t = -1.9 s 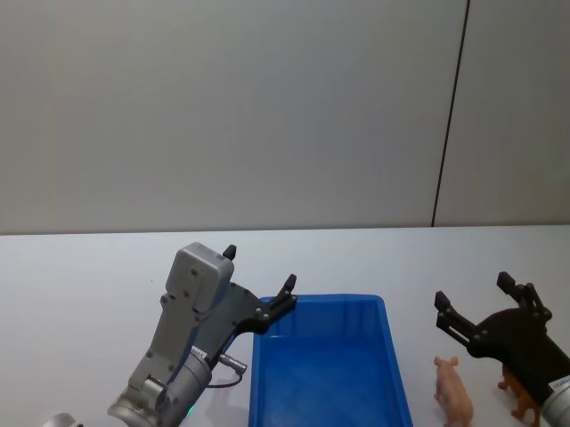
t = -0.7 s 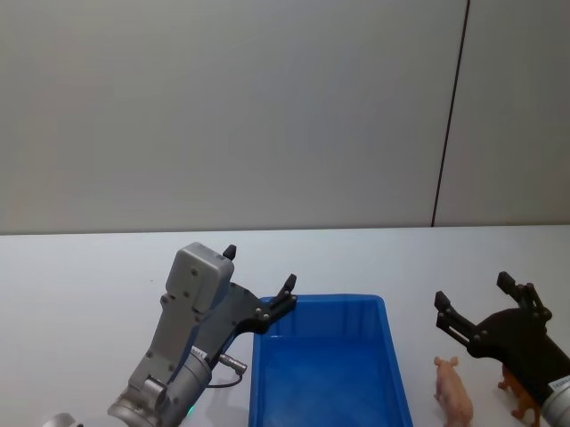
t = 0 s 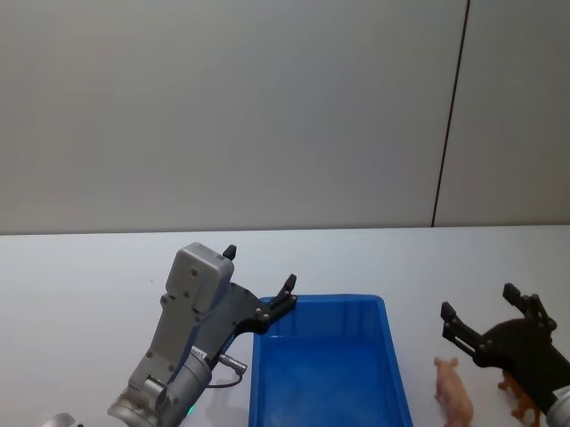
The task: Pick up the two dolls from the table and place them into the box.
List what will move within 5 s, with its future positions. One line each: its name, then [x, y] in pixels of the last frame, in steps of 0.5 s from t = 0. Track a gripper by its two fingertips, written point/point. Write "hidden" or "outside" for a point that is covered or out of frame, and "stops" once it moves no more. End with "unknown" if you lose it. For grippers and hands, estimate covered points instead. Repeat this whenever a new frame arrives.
brown toy lion: [520, 383] [520, 383] [520, 383] [520, 383] [511, 365] [502, 346] [482, 334] [415, 350] [347, 366] [348, 397] [348, 410]
robot's right gripper: [445, 309]/[504, 291] [469, 341]/[529, 325] [501, 366]/[561, 354] [507, 385]/[564, 376] [505, 398]/[538, 394] [507, 389]/[523, 386] [482, 349]/[498, 344] [424, 329]/[439, 322] [357, 337]/[375, 326] [328, 352]/[366, 329] [353, 346]/[401, 320]

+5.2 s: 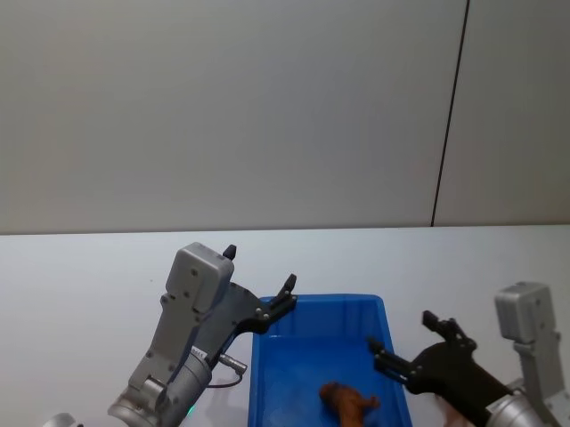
pink toy pig: [453, 393] [453, 393] [453, 393] [453, 393] [454, 391] [449, 372] [435, 334] [380, 309] [311, 351] [306, 353] [306, 353]
robot's right gripper: [372, 342]/[423, 317] [422, 349]/[478, 329] [433, 376]/[490, 359] [429, 398]/[485, 383] [437, 404]/[470, 396] [447, 389]/[468, 383] [426, 349]/[447, 342] [374, 324]/[394, 315] [346, 318]/[386, 301] [375, 311]/[428, 295] [417, 314]/[473, 303]

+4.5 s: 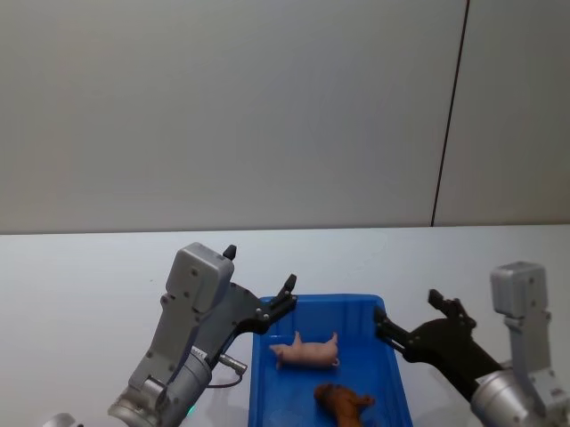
small blue toy: hidden hidden hidden [169, 399] [169, 399] [169, 399] [169, 399] [167, 395] [183, 349] [225, 310] [290, 300]
robot's left gripper: [232, 250]/[288, 278] [232, 250]/[288, 278] [214, 260]/[271, 286] [179, 295]/[235, 316] [152, 330]/[207, 348] [146, 354]/[196, 371] [153, 372]/[181, 380] [158, 374]/[172, 378] [178, 329]/[187, 332] [223, 291]/[230, 294] [284, 276]/[300, 286]
robot's right gripper: [375, 311]/[428, 295] [417, 314]/[473, 303] [430, 316]/[487, 306] [434, 317]/[492, 307] stops

